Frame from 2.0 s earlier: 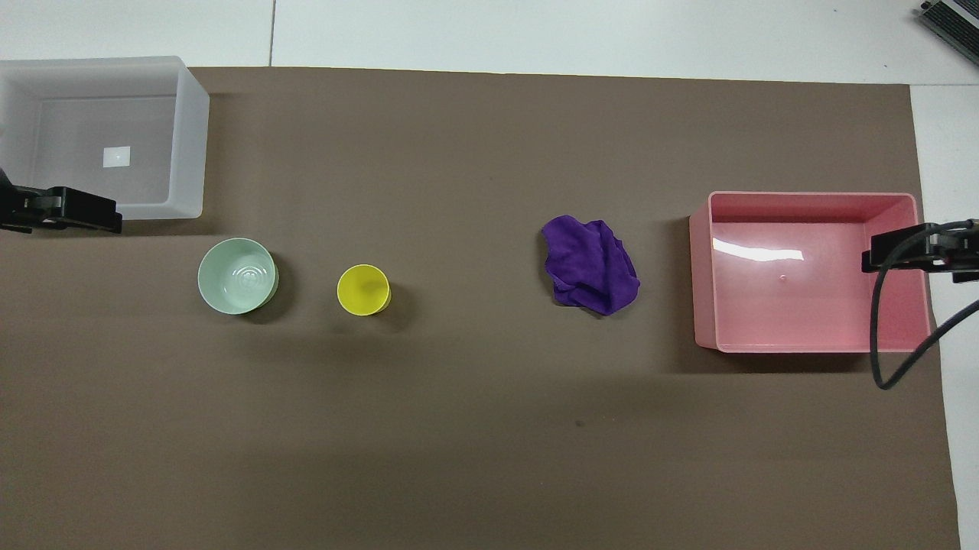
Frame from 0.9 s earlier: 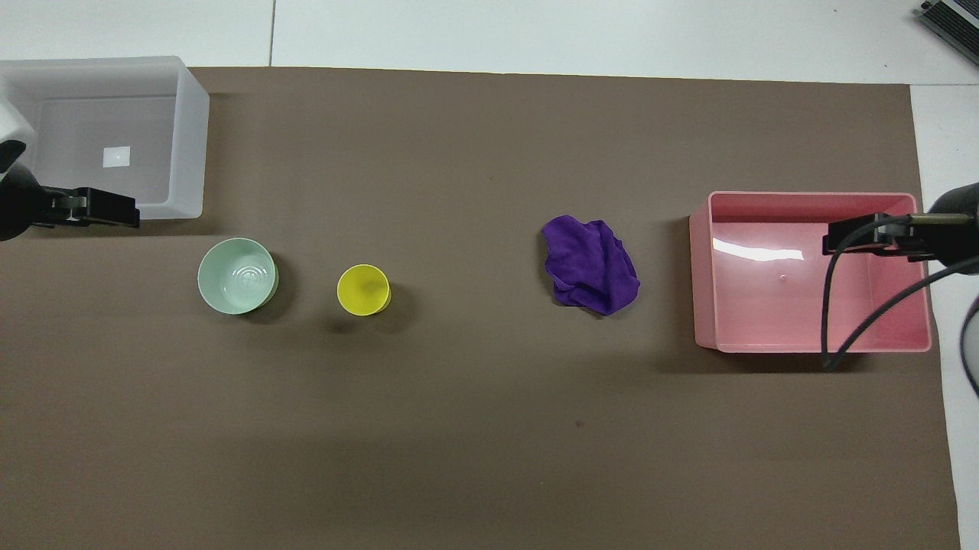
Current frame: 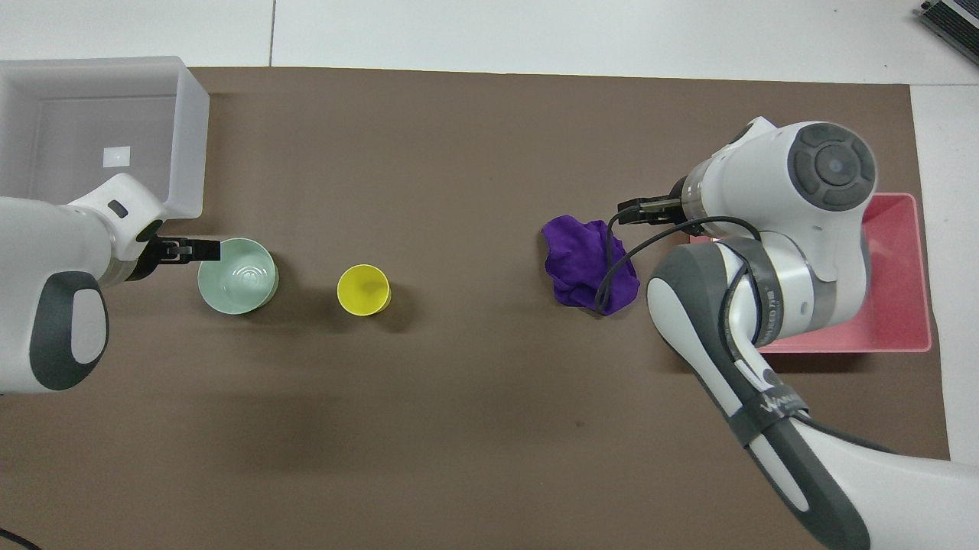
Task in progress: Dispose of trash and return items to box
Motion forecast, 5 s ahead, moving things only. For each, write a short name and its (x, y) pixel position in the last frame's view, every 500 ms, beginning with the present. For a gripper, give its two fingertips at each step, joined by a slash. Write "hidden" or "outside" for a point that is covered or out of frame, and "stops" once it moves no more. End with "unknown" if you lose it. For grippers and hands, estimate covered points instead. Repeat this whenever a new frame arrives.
pale green bowl: (237, 277) (237, 277) (234, 272) (216, 240) (156, 191) (105, 136) (94, 116) (105, 119) (115, 130) stops
crumpled purple cloth: (590, 266) (590, 266) (590, 266) (593, 264) (601, 257) (647, 241) (776, 232) (824, 257) (793, 281) stops
robot's left gripper: (212, 249)/(152, 250) (229, 254)/(176, 254) (212, 255)/(199, 255) (184, 243)/(182, 243) (108, 189)/(106, 189) (48, 127)/(46, 127) (50, 114)/(48, 114) (67, 124)/(65, 125) (84, 132)/(67, 135) (95, 122)/(34, 131) (196, 191)/(132, 187)
robot's right gripper: (692, 213)/(632, 216) (636, 229)/(584, 234) (632, 242)/(584, 247) (609, 246)/(593, 247) (610, 238)/(605, 238) (649, 220)/(643, 219) (797, 208)/(791, 207) (838, 239)/(833, 238) (810, 264)/(805, 264) (830, 257)/(792, 254) (822, 248)/(762, 241)

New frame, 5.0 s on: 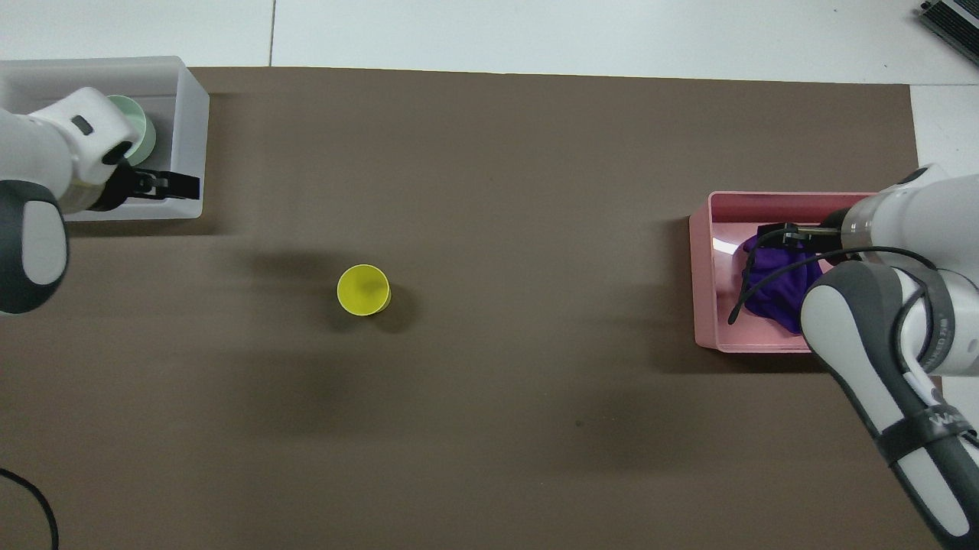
yellow cup: (364, 290) (364, 290) (364, 290) (362, 283) (334, 250) (218, 158) (107, 115) (87, 110) (97, 123) stops
robot's left gripper: (189, 188)/(125, 185) (306, 243)/(248, 230) (355, 278)/(303, 264) (350, 278)/(335, 276) (316, 246)/(313, 246) (191, 157)/(188, 157) (75, 114)/(72, 115) (60, 111)/(57, 111) (71, 124)/(68, 124) (92, 121)/(63, 128) (103, 111)/(39, 113)
robot's right gripper: (823, 247)/(763, 241) (862, 257)/(791, 247) (959, 270)/(871, 258) (970, 275)/(881, 264) (966, 288)/(877, 277) stops

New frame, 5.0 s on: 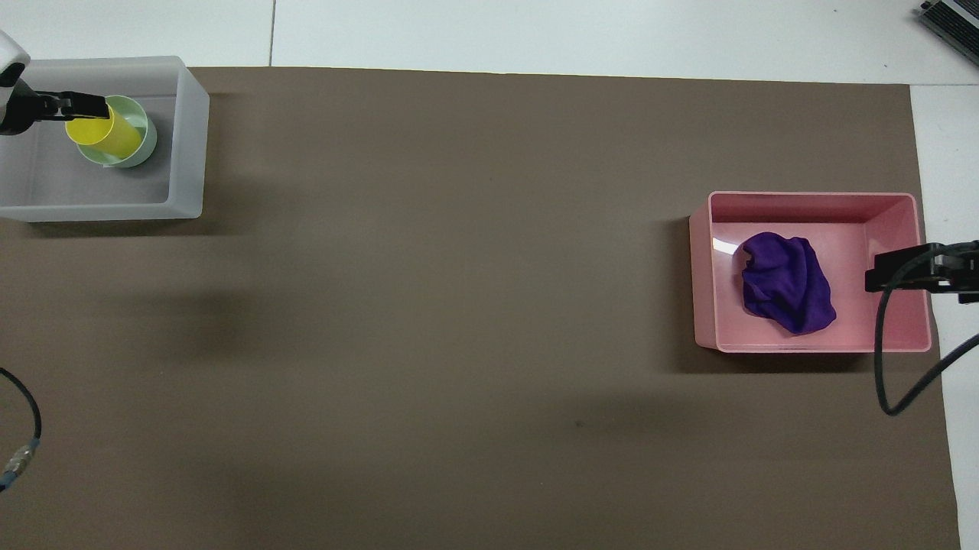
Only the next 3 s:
robot's left gripper: (102, 110)/(38, 112) (166, 175)/(98, 168) (183, 226)/(109, 216) (135, 218)/(51, 209) (137, 241)/(54, 233) stops

